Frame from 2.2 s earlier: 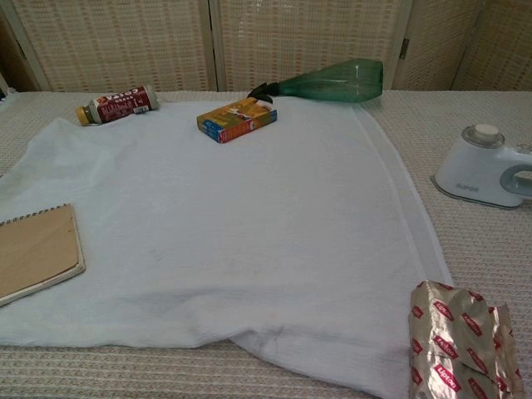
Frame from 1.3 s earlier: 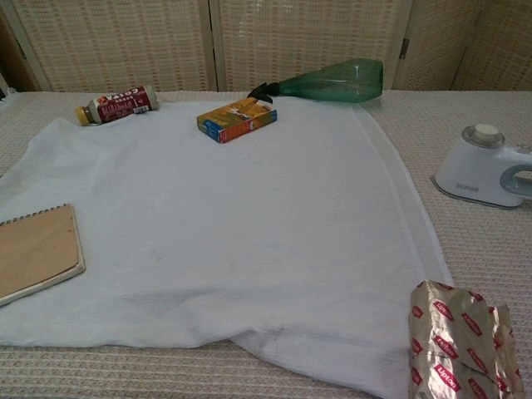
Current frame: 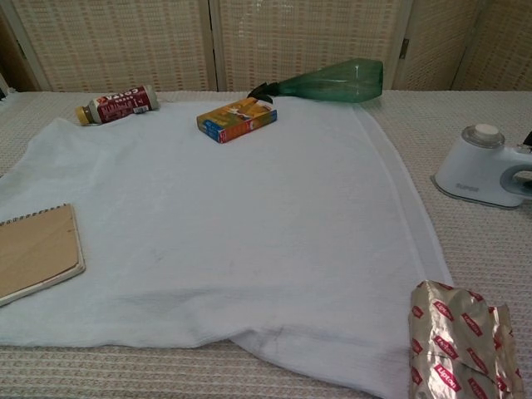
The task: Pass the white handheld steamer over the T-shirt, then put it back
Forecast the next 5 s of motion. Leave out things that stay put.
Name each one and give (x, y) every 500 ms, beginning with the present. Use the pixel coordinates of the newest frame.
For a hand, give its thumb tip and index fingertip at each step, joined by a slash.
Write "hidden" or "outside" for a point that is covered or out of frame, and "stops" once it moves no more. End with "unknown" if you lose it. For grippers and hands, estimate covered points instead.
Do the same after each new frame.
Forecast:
white handheld steamer: (492, 170) (494, 172) (486, 174) (464, 131) (406, 109) (350, 142) (338, 159) (347, 163) (361, 137) (320, 149) (363, 145)
left robot hand: outside outside outside (22, 108)/(54, 91) (150, 191)/(180, 170) (157, 241)/(189, 212) (157, 259)/(189, 229) (156, 266)/(188, 236) (158, 267)/(191, 237) stops
right robot hand: (522, 185)/(524, 145) (516, 180)/(521, 149) (509, 180)/(508, 151) (488, 137)/(483, 105) (418, 110)/(410, 76) (359, 141)/(351, 109) (347, 159)/(339, 129) (355, 165)/(349, 136) (371, 140)/(365, 109) (328, 151)/(322, 122) (371, 145)/(368, 118)

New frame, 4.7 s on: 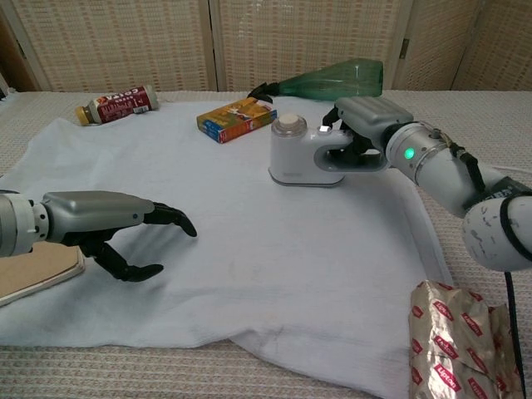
white handheld steamer: (322, 153) (400, 137) (342, 140) (323, 142) (362, 139) (367, 133) (317, 166) (308, 197) (364, 193) (434, 158) (493, 139)
left robot hand: (163, 267)/(196, 236) (159, 267)/(191, 236) (159, 265)/(192, 234) (159, 266)/(192, 235) (159, 268)/(192, 237) (159, 269)/(193, 236) (160, 270)/(193, 238) (159, 273)/(193, 241) (162, 271)/(195, 238) (162, 251)/(193, 214) (145, 217)/(173, 177)
right robot hand: (329, 153)/(323, 126) (407, 138)/(407, 111) (351, 142)/(348, 114) (332, 145)/(328, 117) (370, 141)/(367, 116) (376, 136)/(373, 107) (326, 167)/(318, 136) (319, 197)/(306, 167) (379, 194)/(364, 164) (453, 162)/(443, 132) (515, 141)/(510, 111)

